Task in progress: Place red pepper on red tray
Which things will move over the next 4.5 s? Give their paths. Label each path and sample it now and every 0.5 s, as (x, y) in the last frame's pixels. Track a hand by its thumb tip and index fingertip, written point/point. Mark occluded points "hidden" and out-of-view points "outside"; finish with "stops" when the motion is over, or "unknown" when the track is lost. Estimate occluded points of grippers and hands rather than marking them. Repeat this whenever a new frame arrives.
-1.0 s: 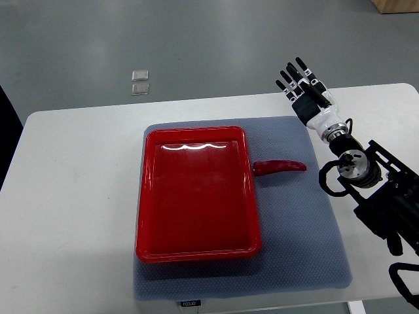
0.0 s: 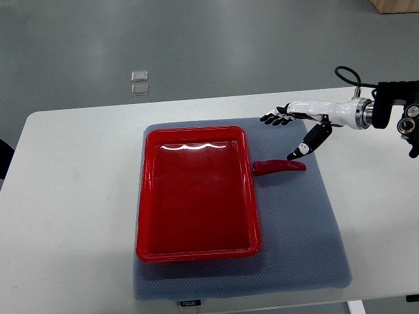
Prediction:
red pepper: (279, 167) (279, 167) (280, 164) (287, 147) (294, 130) (255, 135) (212, 152) (208, 166) (203, 181) (202, 184)
black and white robot hand: (288, 158)/(261, 120) (288, 170)/(263, 135) (289, 175)/(267, 144) (294, 156)/(275, 133) (299, 137)/(283, 122) (261, 139)/(245, 128) (219, 155)/(200, 140) (216, 170)/(192, 145) (213, 184)/(184, 150) (220, 156)/(194, 115)

